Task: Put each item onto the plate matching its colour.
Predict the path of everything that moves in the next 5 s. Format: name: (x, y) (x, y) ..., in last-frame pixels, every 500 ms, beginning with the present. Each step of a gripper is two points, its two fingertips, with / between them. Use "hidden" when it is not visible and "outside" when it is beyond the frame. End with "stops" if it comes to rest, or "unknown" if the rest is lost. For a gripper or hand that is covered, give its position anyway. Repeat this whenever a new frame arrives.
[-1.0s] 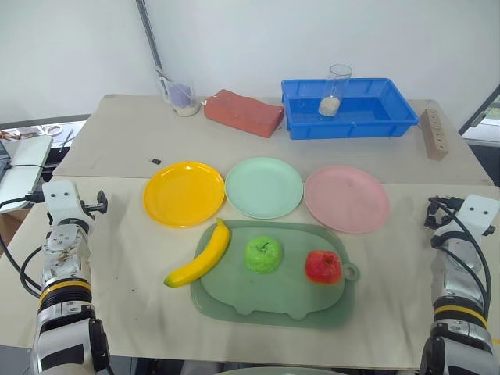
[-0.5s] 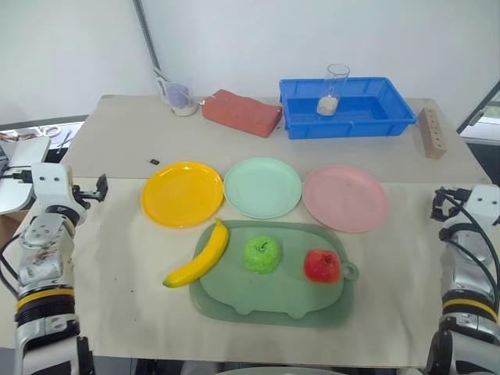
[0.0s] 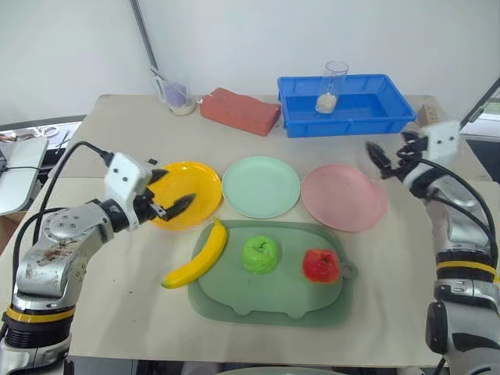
yellow banana: (204, 259) (204, 259) (190, 217) (177, 175) (181, 187) (184, 191) stops
green apple: (263, 255) (263, 255) (263, 255) (263, 255) (263, 255) (263, 255) (263, 255) (265, 254) (257, 188) (267, 175) (283, 173)
left gripper: (195, 195)/(169, 170) (219, 266)/(202, 232) (200, 228)/(184, 204) (180, 190)/(166, 177) (190, 191)/(167, 170) (218, 209)/(209, 170) (256, 258)/(260, 218) (264, 264)/(268, 236) (260, 196)/(254, 173) (255, 197)/(250, 170) (247, 226)/(251, 185)
right gripper: (367, 142)/(405, 132) (270, 223)/(274, 182) (259, 214)/(268, 173) (248, 205)/(261, 165) (245, 187)/(262, 150) (286, 222)/(298, 186) (289, 252)/(300, 211) (290, 260)/(302, 219) (286, 218)/(306, 183) (301, 229)/(319, 194) (322, 268)/(333, 231)

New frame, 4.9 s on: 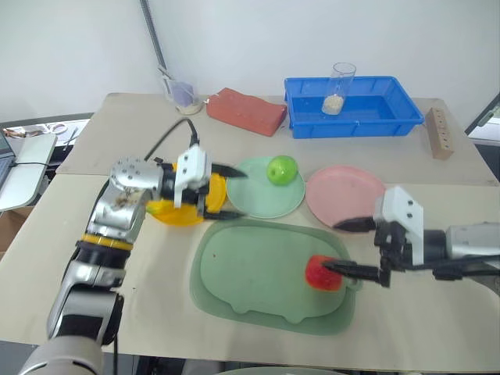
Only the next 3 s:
green apple: (282, 170) (289, 185) stops
red pomegranate: (325, 273) (325, 271) (323, 268) (351, 201) (355, 189) (354, 194) (354, 196)
left gripper: (247, 215)/(248, 176) (248, 268)/(261, 221) (250, 275)/(264, 225) (273, 215)/(268, 173) (231, 192)/(212, 164) (146, 177)/(110, 167) (95, 168)/(48, 169)
right gripper: (321, 264)/(332, 227) (326, 285)/(335, 248) (325, 283)/(333, 253) (346, 211)/(362, 194) (369, 193)/(396, 183) (406, 190)/(443, 185) (427, 188)/(472, 186)

